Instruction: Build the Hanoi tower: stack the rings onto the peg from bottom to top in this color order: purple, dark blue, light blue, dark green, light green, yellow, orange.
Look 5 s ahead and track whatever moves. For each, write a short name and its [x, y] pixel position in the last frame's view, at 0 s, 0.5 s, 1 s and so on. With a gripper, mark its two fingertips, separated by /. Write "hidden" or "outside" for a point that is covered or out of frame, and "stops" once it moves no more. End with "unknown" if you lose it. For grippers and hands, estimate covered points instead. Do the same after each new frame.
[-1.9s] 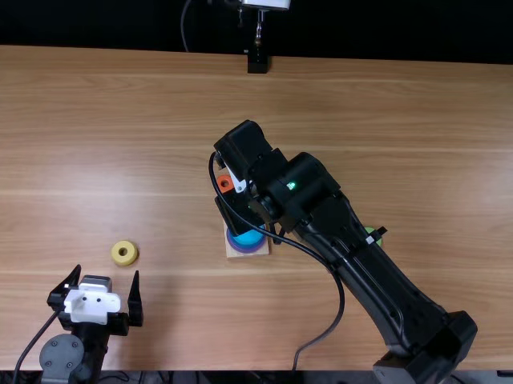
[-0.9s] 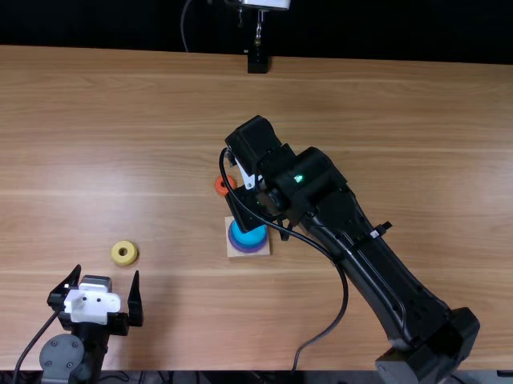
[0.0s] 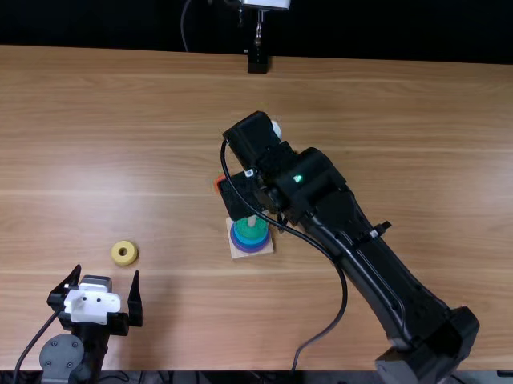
robot's right gripper: [227, 193]/[274, 171] [246, 145]/[300, 129] [325, 154]/[377, 152] [358, 221]/[406, 219] [351, 226]/[397, 223] [358, 226]/[406, 223] [350, 224]/[397, 225] [344, 227]/[390, 227] [339, 231]/[385, 232] [341, 233]/[386, 234] [339, 227]/[384, 228]

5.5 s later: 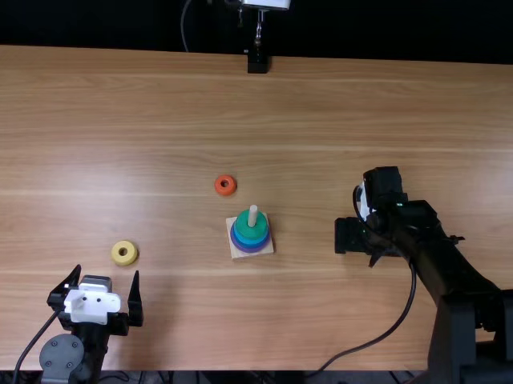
robot's right gripper: [336, 237]/[375, 237] [343, 232]/[368, 232] [321, 232]/[347, 228] [294, 226]/[321, 216] [266, 208]/[295, 194] [244, 216]/[271, 200] [238, 215]/[265, 199] [236, 213]/[263, 197] [235, 215]/[262, 199] [231, 219]/[268, 197] [203, 171]/[249, 146]

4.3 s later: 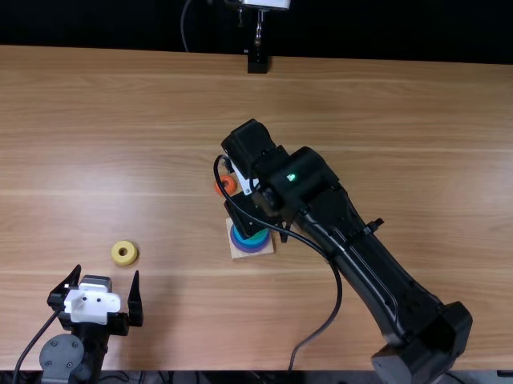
robot's right gripper: [234, 218]/[264, 200] [215, 194]/[256, 171] [250, 129]/[307, 108] [364, 144]/[427, 136] [375, 219]/[432, 209] [369, 254]/[422, 248] [366, 260]/[417, 257] [368, 264]/[420, 262] stops

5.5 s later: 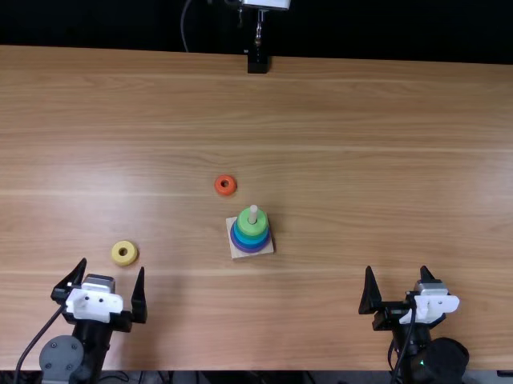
robot's left gripper: [87, 263]/[141, 271] [74, 240]/[134, 250] [77, 244]/[133, 250] [84, 267]/[136, 269] [90, 263]/[141, 265] [96, 244]/[145, 247] [97, 246]/[145, 248] [97, 247]/[146, 250] [98, 250]/[146, 253] [106, 254]/[152, 255] [111, 253]/[143, 256]

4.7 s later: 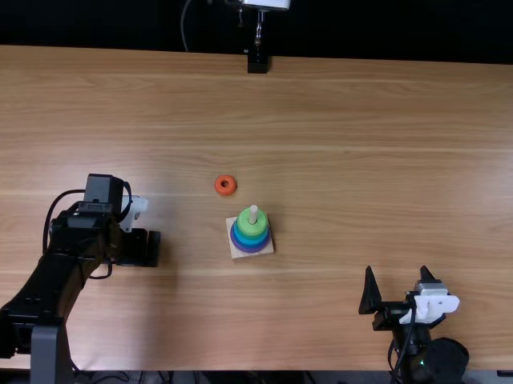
robot's left gripper: [106, 254]/[152, 256] [106, 253]/[131, 257] [99, 253]/[124, 259] [112, 250]/[138, 257] [168, 217]/[196, 225] [201, 208]/[229, 217] [219, 207]/[246, 217] [234, 202]/[261, 213] [239, 203]/[265, 214] stops

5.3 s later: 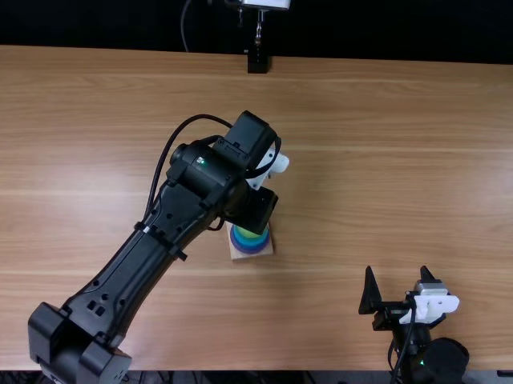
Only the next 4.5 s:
robot's left gripper: [236, 211]/[264, 222] [229, 210]/[270, 227] [226, 151]/[274, 168] [194, 138]/[244, 150] [192, 166]/[238, 177] [192, 178]/[236, 189] [194, 177]/[237, 188] [194, 178]/[237, 190] [205, 181]/[225, 187] [200, 184]/[220, 189]

